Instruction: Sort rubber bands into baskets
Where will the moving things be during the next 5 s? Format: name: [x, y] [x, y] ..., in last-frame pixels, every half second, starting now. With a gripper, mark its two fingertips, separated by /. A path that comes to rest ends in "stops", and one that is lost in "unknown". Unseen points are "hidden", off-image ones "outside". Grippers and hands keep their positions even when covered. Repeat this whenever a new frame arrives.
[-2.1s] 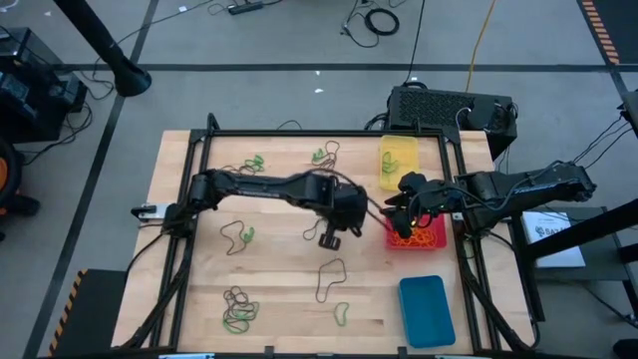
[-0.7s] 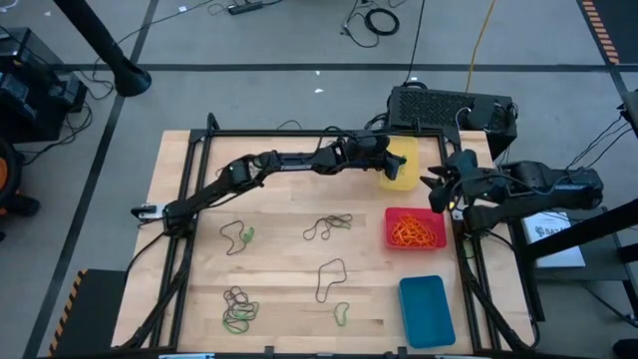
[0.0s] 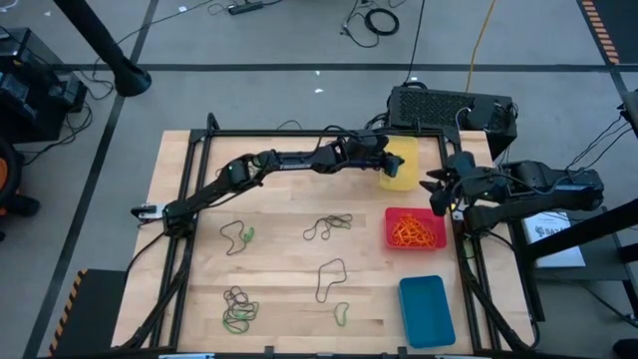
robot's left gripper: [401, 159]/[404, 161] [396, 165]/[401, 167] [384, 165]/[390, 168] [377, 176]/[381, 180] [312, 201]/[314, 210] [265, 242]/[267, 253] [251, 275]/[250, 285] [253, 301]/[250, 311] [255, 300]/[254, 309] [256, 297]/[256, 306] [258, 303]/[258, 306]
robot's right gripper: [419, 183]/[425, 175] [416, 190]/[422, 183] [410, 193]/[415, 186] [400, 200]/[405, 194] [379, 218]/[382, 211] [343, 232]/[346, 223] [318, 252]/[319, 245] [320, 259]/[321, 251] [322, 263]/[322, 255] stops

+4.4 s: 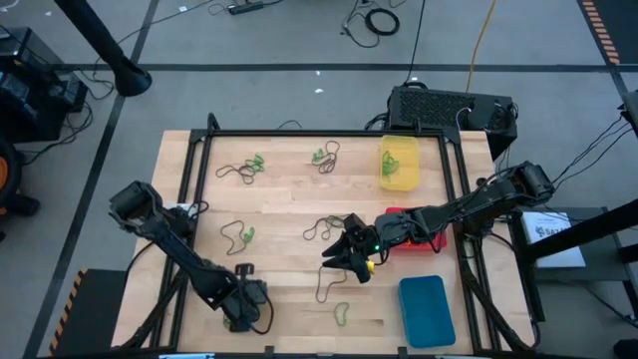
green rubber band: hidden hidden hidden hidden [361, 157] [380, 154] [401, 153] [401, 163] [401, 175] stops
robot's left gripper: [256, 297]/[255, 306] [258, 301]/[257, 306] [273, 307]/[273, 308] [304, 264]/[304, 264] [356, 166]/[356, 166] [388, 143]/[389, 143] [401, 145]/[402, 146] [399, 148]/[401, 149] [393, 160]/[400, 163] [386, 169]/[391, 174] [312, 197]/[316, 207]
robot's right gripper: [323, 264]/[322, 256] [323, 264]/[322, 256] [323, 265]/[323, 257] [366, 246]/[367, 238] [405, 210]/[408, 203] [425, 190]/[432, 183] [426, 181]/[434, 174] [425, 177]/[433, 171] [422, 177]/[429, 171] [416, 192]/[421, 185] [392, 211]/[393, 202]

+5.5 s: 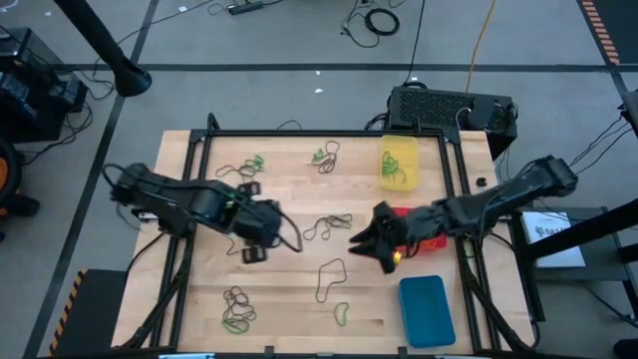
green rubber band: [257, 161] hidden hidden hidden hidden hidden hidden [260, 154] [292, 155] [348, 156] [388, 161]
robot's left gripper: [267, 218]/[268, 230] [257, 183]/[262, 191] [251, 163]/[258, 167] [253, 155]/[260, 159] [253, 160]/[260, 163] [255, 159]/[260, 162] [255, 163]/[258, 165] [260, 153]/[260, 153] [287, 148]/[287, 149] [351, 169]/[351, 169] [396, 162]/[396, 162]
robot's right gripper: [349, 252]/[350, 243] [335, 260]/[337, 252] [336, 198]/[338, 191] [338, 174]/[341, 170] [338, 172]/[341, 168] [338, 172]/[341, 168] [338, 175]/[341, 171] [338, 176]/[341, 172] [338, 175]/[341, 171] [374, 167]/[380, 163] [404, 177]/[413, 174]

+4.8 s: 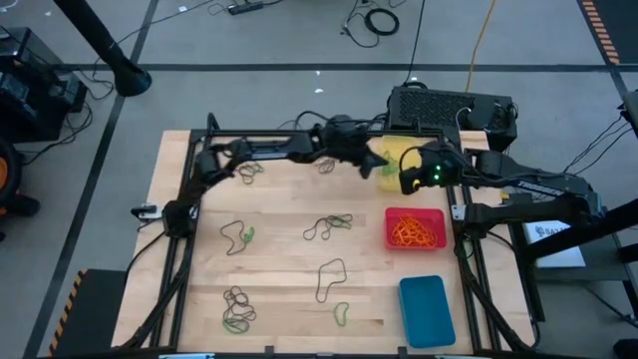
green rubber band: [386, 157] [390, 167] [391, 172] hidden hidden hidden hidden hidden hidden hidden hidden
robot's left gripper: [387, 162]/[387, 162] [398, 162]/[399, 163] [393, 161]/[396, 165] [368, 152]/[372, 156] [320, 158]/[323, 163] [315, 141]/[320, 145] [314, 153]/[318, 158] [315, 157]/[316, 157] [345, 154]/[345, 154] [389, 157]/[389, 158] [395, 169]/[395, 169]
robot's right gripper: [400, 175]/[409, 172] [405, 175]/[414, 171] [405, 175]/[413, 170] [397, 173]/[405, 168] [378, 162]/[385, 158] [370, 170]/[377, 167] [366, 167]/[374, 164] [367, 167]/[374, 164] [367, 168]/[374, 164] [386, 176]/[394, 173] [390, 175]/[398, 172]

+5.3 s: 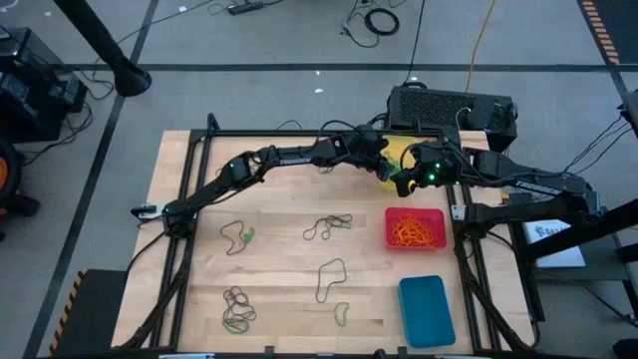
robot's left gripper: [395, 168]/[395, 168] [394, 171]/[397, 173] [389, 164]/[392, 167] [353, 169]/[356, 173] [311, 185]/[313, 193] [262, 187]/[266, 194] [241, 218]/[246, 223] [248, 230]/[253, 235] [246, 235]/[251, 240] [247, 238]/[251, 242] [288, 233]/[288, 233]
robot's right gripper: [390, 178]/[397, 175] [390, 177]/[397, 174] [390, 176]/[397, 172] [388, 178]/[395, 174] [376, 190]/[382, 184] [347, 205]/[352, 198] [332, 224]/[336, 219] [333, 226]/[336, 221] [333, 229]/[336, 224] [335, 236]/[338, 230] [344, 246]/[348, 239]

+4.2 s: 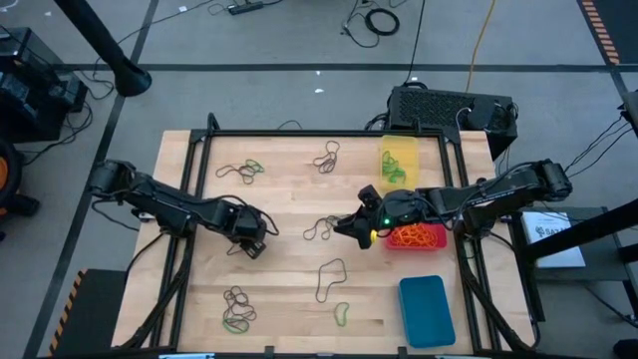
green rubber band: hidden hidden hidden hidden [389, 159] [398, 159] [397, 168] [396, 172] stops
robot's left gripper: [247, 237]/[252, 242] [255, 238]/[255, 239] [304, 221]/[305, 221] [353, 197]/[353, 197] [401, 163]/[401, 163] [402, 157]/[404, 157] [401, 159]/[406, 160] [401, 162]/[406, 162] [401, 158]/[404, 164] [400, 162]/[400, 172] [358, 182]/[360, 191]
robot's right gripper: [334, 230]/[337, 225] [337, 243]/[339, 237] [351, 243]/[356, 236] [373, 214]/[378, 208] [398, 182]/[404, 175] [401, 171]/[408, 165] [401, 171]/[408, 165] [401, 171]/[408, 166] [403, 164]/[411, 161] [403, 164]/[411, 161] [399, 173]/[406, 170]

